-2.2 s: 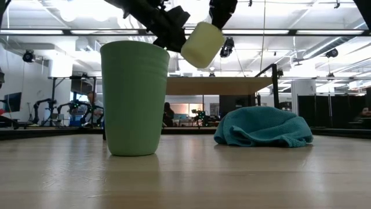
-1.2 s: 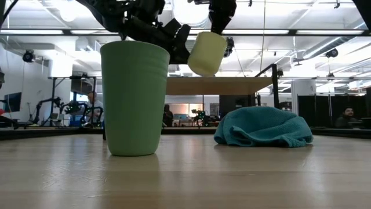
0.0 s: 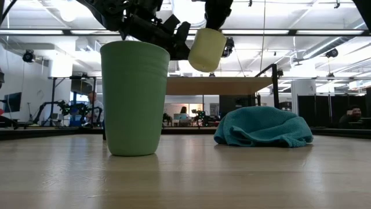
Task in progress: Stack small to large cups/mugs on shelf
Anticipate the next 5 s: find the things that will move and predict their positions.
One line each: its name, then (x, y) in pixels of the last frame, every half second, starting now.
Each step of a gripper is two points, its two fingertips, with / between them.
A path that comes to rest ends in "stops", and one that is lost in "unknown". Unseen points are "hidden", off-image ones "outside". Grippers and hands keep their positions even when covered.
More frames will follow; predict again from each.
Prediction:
robot's left gripper: (194, 57)/(194, 57) (191, 62)/(192, 62) (191, 61)/(192, 61) (192, 59)/(192, 59) (194, 55)/(194, 55) (194, 50)/(195, 49) (186, 43)/(187, 42) (182, 35)/(183, 33) (183, 34)/(184, 32) (183, 49)/(184, 47) (183, 54)/(183, 52)
robot's right gripper: (205, 40)/(205, 41) (207, 43)/(207, 44) (212, 32)/(211, 34) (210, 39)/(209, 41) (213, 41)/(213, 41) (222, 42)/(222, 42) (222, 42)/(222, 42) (219, 44)/(219, 44) (220, 47)/(220, 47) (222, 51)/(222, 51) (220, 59)/(220, 59)

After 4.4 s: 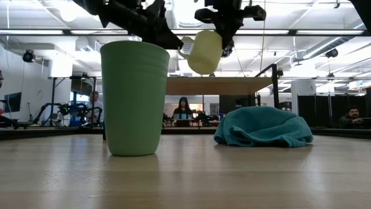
pale yellow mug: (203, 52) (204, 55) (204, 58) (201, 59) (200, 57) (201, 56) (202, 59) (203, 63) (202, 61) stops
robot's left gripper: (183, 46)/(183, 44) (183, 53)/(183, 51) (184, 57)/(184, 56) (184, 55)/(185, 53) (185, 54)/(186, 51) (186, 47)/(187, 43) (175, 29)/(176, 24) (172, 25)/(173, 21) (171, 18)/(172, 14) (173, 2)/outside (173, 2)/outside
robot's right gripper: (221, 49)/(221, 49) (220, 58)/(220, 58) (221, 59)/(221, 59) (221, 59)/(220, 59) (218, 58)/(216, 58) (221, 59)/(219, 58) (224, 59)/(223, 58) (221, 57)/(221, 57) (220, 52)/(220, 52) stops

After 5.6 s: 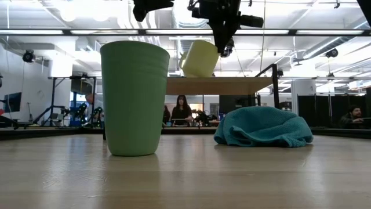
robot's left gripper: (173, 3)/outside (173, 3)/outside (175, 8)/(176, 3) (176, 10)/(177, 6) (183, 27)/(184, 23) (182, 30)/(184, 26) (185, 34)/(187, 31) (186, 33)/(187, 29) (183, 38)/(185, 35) (179, 35)/(180, 31) (161, 26)/(162, 22)
robot's right gripper: (218, 52)/(218, 52) (218, 51)/(218, 51) (218, 51)/(217, 51) (218, 51)/(217, 51) (217, 51)/(217, 51) (216, 50)/(216, 50) (214, 50)/(212, 49) (209, 45)/(207, 44) (204, 30)/(203, 29) (200, 21)/(200, 22) (187, 12)/(187, 13)

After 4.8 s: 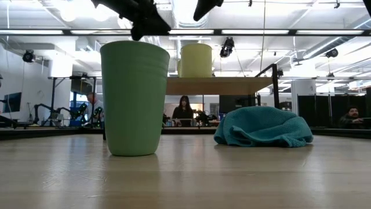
robot's left gripper: (169, 33)/(170, 29) (144, 9)/(144, 3) (134, 15)/(132, 8) (136, 31)/(135, 25) (138, 36)/(137, 30) (144, 38)/(143, 33) (147, 46)/(146, 41) (155, 19)/(155, 13) (167, 13)/(169, 8) (174, 30)/(175, 27) (183, 52)/(184, 49)
robot's right gripper: (196, 19)/(196, 19) (181, 11)/(182, 12) (182, 13)/(183, 14) (182, 13)/(183, 14) (182, 13)/(183, 14) (182, 13)/(183, 14) (182, 13)/(183, 14) (192, 20)/(192, 20) (194, 22)/(194, 23) stops

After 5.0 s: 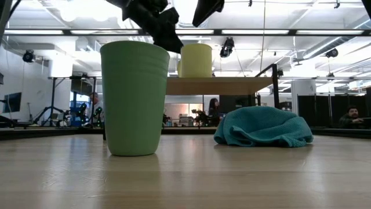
robot's left gripper: (183, 52)/(184, 49) (183, 55)/(184, 53) (184, 61)/(184, 58) (182, 59)/(183, 56) (180, 60)/(180, 57) (180, 58)/(180, 55) (179, 52)/(179, 48) (177, 56)/(177, 53) (178, 55)/(178, 52) (178, 54)/(178, 50) (180, 51)/(180, 47)
robot's right gripper: (194, 24)/(195, 25) (196, 30)/(197, 30) (196, 30)/(197, 31) (198, 36)/(198, 37) (201, 48)/(201, 48) (199, 49)/(200, 49) (201, 50)/(202, 50) (201, 49)/(201, 50) (201, 50)/(202, 50) (201, 50)/(202, 50) (199, 49)/(199, 49)

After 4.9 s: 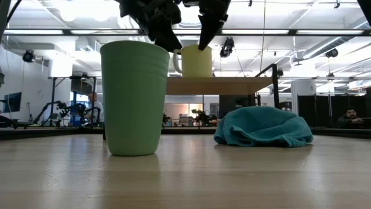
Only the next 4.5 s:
pale yellow mug: (195, 62) (194, 63) (194, 63) (194, 63) (192, 63) (189, 63) (188, 63) (180, 62) (182, 62) (186, 62)
robot's left gripper: (180, 51)/(179, 47) (183, 45)/(182, 41) (180, 34)/(179, 30) (179, 42)/(178, 38) (177, 47)/(177, 44) (178, 47)/(178, 44) (179, 46)/(179, 43) (166, 55)/(166, 52) (176, 43)/(176, 41) (176, 43)/(176, 42)
robot's right gripper: (201, 49)/(201, 50) (193, 46)/(193, 46) (209, 49)/(209, 49) (213, 51)/(213, 51) (211, 52)/(211, 51) (207, 50)/(207, 50) (205, 49)/(205, 49) (211, 52)/(212, 51) (202, 49)/(202, 49) (202, 49)/(202, 49)

